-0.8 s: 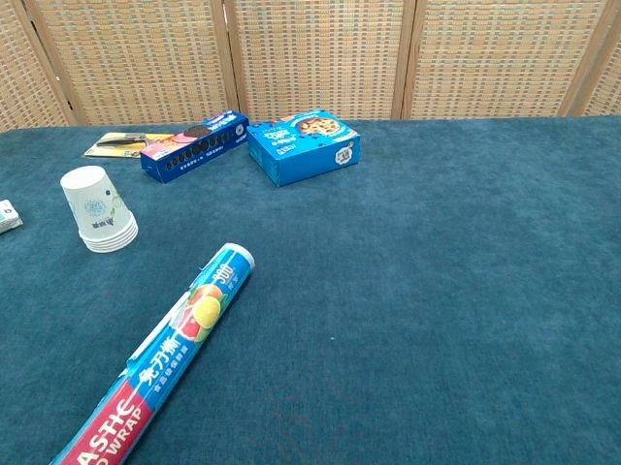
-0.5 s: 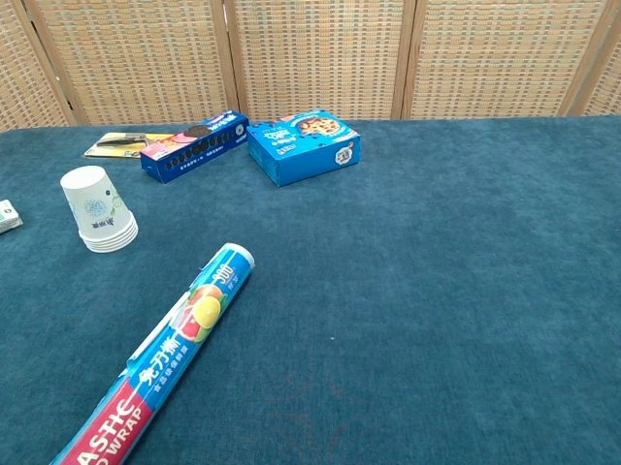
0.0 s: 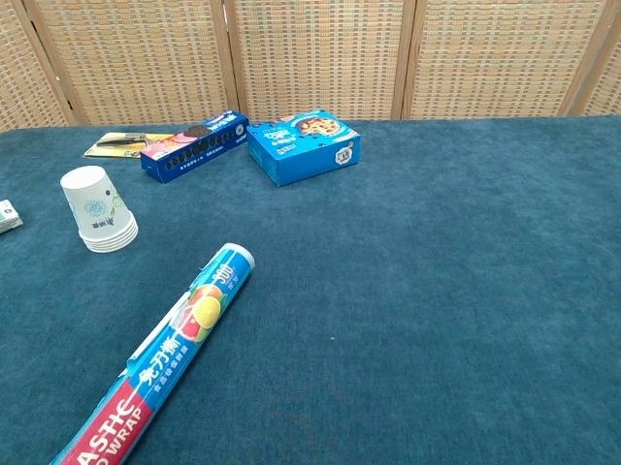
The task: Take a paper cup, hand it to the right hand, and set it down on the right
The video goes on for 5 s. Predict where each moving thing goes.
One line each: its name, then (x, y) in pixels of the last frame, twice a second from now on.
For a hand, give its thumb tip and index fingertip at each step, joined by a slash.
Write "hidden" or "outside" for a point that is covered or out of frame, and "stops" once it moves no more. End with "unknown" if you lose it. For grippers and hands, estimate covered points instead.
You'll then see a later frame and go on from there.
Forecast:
stack of white paper cups: (99, 208) (98, 209) (97, 205) (104, 171) (179, 119) (304, 118) (376, 122) (381, 129) (385, 132) (388, 126) (383, 125)
paper cup with blue flower: (102, 215) (101, 216) (101, 212) (110, 177) (188, 122) (314, 119) (386, 123) (391, 130) (395, 132) (398, 125) (408, 123)
left robot hand: outside outside (78, 212)/(104, 170) (86, 177)/(101, 139) (156, 120)/(157, 93) (280, 113)/(274, 97) (353, 116)/(345, 105) (359, 123)/(351, 113) (364, 127)/(354, 118) (365, 125)/(356, 117) (361, 123)/(351, 115)
right robot hand: outside outside outside outside outside outside (569, 118)/(531, 58) (473, 132)/(436, 75) (441, 127)/(422, 91) (428, 108)/(425, 98) (438, 108)/(439, 98)

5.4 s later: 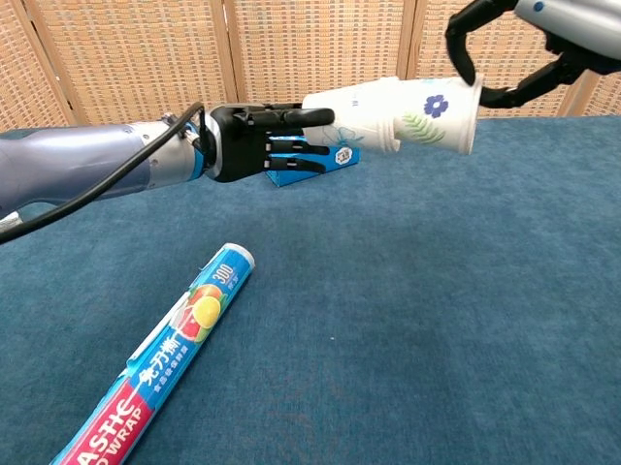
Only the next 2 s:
stack of white paper cups: (353, 117) (262, 126) (174, 171) (154, 203) (155, 206)
paper cup with blue flower: (435, 113) (521, 142) (512, 215) (517, 259) (526, 288)
left robot hand: (334, 116)/(325, 107) (243, 124)/(240, 96) (153, 168)/(175, 125) (98, 158)/(131, 87) (6, 50)/(24, 0)
right robot hand: (469, 94)/(472, 83) (560, 125)/(562, 117) (542, 195)/(526, 170) (527, 214)/(445, 109) outside

